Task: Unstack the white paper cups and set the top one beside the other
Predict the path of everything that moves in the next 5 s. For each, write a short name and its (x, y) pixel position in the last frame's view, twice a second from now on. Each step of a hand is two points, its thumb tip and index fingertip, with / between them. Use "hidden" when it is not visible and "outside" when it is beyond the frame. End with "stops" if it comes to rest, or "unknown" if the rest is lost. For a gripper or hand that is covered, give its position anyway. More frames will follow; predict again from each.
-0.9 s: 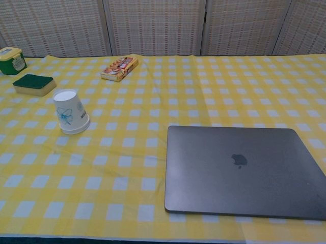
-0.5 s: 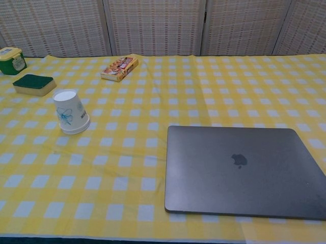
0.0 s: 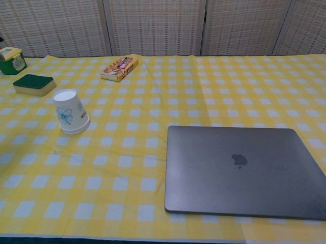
white paper cup with blue flower: (71, 110) (71, 110) (71, 110) (71, 110) (71, 110) (71, 111) (71, 111) (71, 109) (66, 98) (49, 78) (31, 73)
five-fingered robot hand: (0, 91)/(4, 59) (21, 100)/(54, 73) (43, 100)/(72, 78) (54, 102)/(80, 83) (56, 105)/(79, 88) (55, 106)/(77, 91) (58, 107)/(78, 93) (60, 105)/(77, 91) (54, 93)/(73, 80) (36, 72)/(56, 58) (16, 67)/(36, 52)

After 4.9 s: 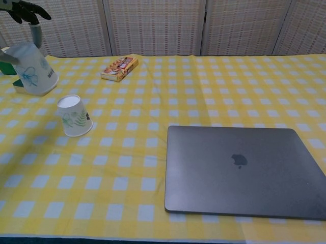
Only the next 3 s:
white paper cup with blue flower: (33, 69) (22, 90) (25, 107) (28, 113) (31, 115) stops
five-fingered robot hand: (18, 62)/(38, 48) (8, 85)/(25, 70) (12, 103)/(29, 89) (15, 109)/(31, 95) (17, 109)/(45, 78) (0, 69)/(12, 37) outside

